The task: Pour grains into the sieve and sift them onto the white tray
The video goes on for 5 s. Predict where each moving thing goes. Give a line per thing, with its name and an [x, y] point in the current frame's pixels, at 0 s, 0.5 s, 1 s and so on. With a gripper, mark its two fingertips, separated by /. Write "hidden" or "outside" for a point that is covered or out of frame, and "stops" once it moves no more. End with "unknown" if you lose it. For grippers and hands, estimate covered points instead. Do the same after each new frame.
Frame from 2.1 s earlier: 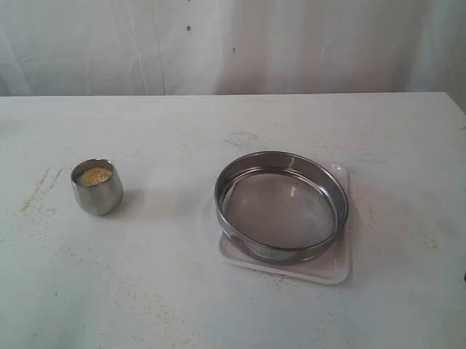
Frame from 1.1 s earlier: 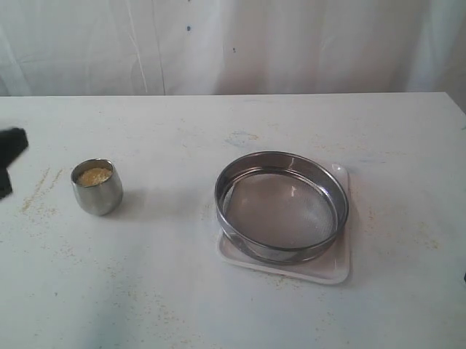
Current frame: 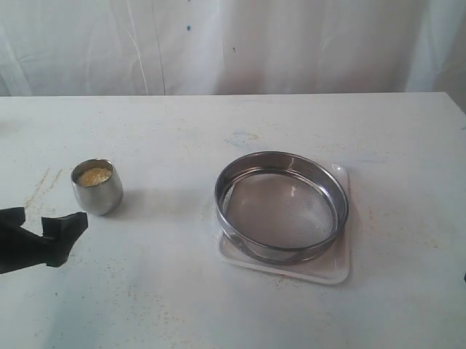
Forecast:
robot's left gripper: [24, 214]/[86, 213] [46, 209]/[105, 207] [61, 204]/[116, 207] [71, 207]/[121, 214] [74, 189]/[124, 196] [72, 174]/[122, 179] [74, 188]/[123, 191] [79, 184]/[127, 187] [82, 171]/[130, 174] [79, 170]/[127, 171] [88, 163]/[128, 166]

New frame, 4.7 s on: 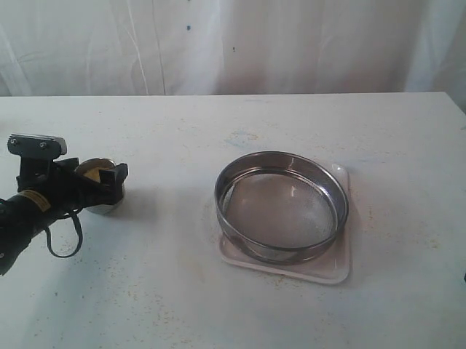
small steel cup: [99, 186] [99, 186] [99, 186] [99, 186] [99, 186] [99, 186] [99, 186] [99, 186] [103, 187] [117, 189] [135, 192]
robot's left gripper: [80, 164]/[128, 165] [88, 163]/[129, 166] [84, 167]/[133, 169] [83, 171]/[132, 174] [82, 176]/[131, 178] [81, 183]/[130, 185] [80, 178]/[129, 180] [83, 170]/[129, 172] [98, 174]/[138, 178] [113, 177]/[150, 185] [137, 176]/[169, 187]

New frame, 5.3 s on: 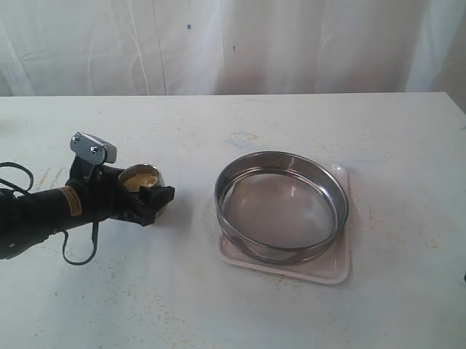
small steel cup: [142, 192] [153, 192] [152, 178] [183, 147] [232, 122] [241, 127] [247, 134] [249, 137] [252, 139] [254, 141] [261, 141]
robot's left gripper: [145, 178]/[177, 191] [158, 181]/[189, 197] [156, 166]/[187, 183] [174, 127]/[205, 142] [241, 99]/[276, 127] [250, 120]/[284, 151] [252, 123]/[284, 157] [258, 121]/[287, 161] [260, 120]/[286, 162] [263, 123]/[289, 165] [270, 120]/[297, 163]

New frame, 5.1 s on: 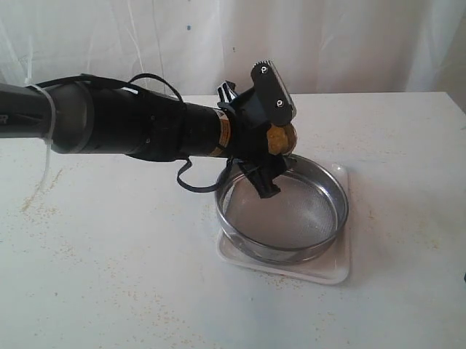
small steel cup: [263, 141] [259, 145] [255, 148] [252, 152] [253, 154] [254, 156] [252, 155] [253, 152] [261, 146] [274, 137] [279, 139]
robot's left gripper: [274, 120]/[300, 164] [262, 141]/[282, 188] [257, 145]/[269, 196] [259, 127]/[266, 178] [264, 131]/[261, 183] [276, 137]/[256, 183] [281, 143]/[244, 176] [281, 145]/[238, 168] [296, 144]/[248, 161] [311, 131]/[259, 148] [313, 140]/[260, 155]

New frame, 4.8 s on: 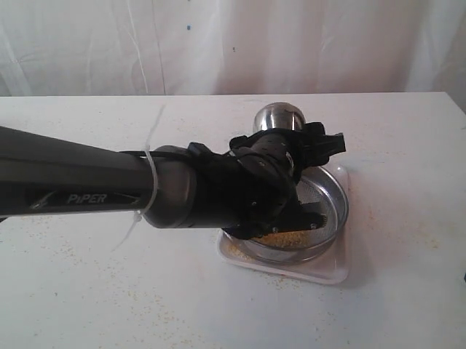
small steel cup: [280, 136] [278, 143] [222, 148] [111, 173] [55, 191] [57, 207] [63, 213] stops
robot's left gripper: [318, 132]/[265, 148] [315, 137]/[264, 159] [251, 68]/[257, 128] [117, 154]/[160, 177] [37, 170]/[85, 174] [46, 197]/[92, 201] [54, 199]/[98, 203] [58, 191]/[103, 195] [40, 167]/[97, 172] [56, 166]/[59, 167] [65, 152]/[67, 154]

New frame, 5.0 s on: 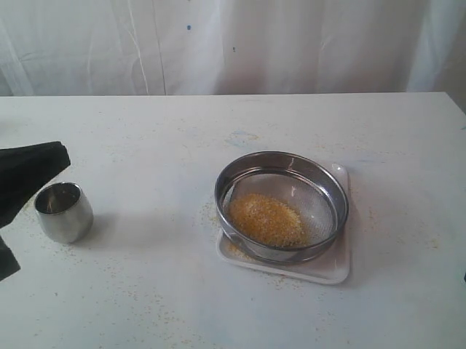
robot's left gripper: [65, 152]/[67, 154] [37, 103]/[39, 105] outside outside outside outside outside outside stops
robot's right gripper: outside outside outside outside outside outside outside outside outside [415, 202]/[425, 201] [315, 150]/[354, 139]

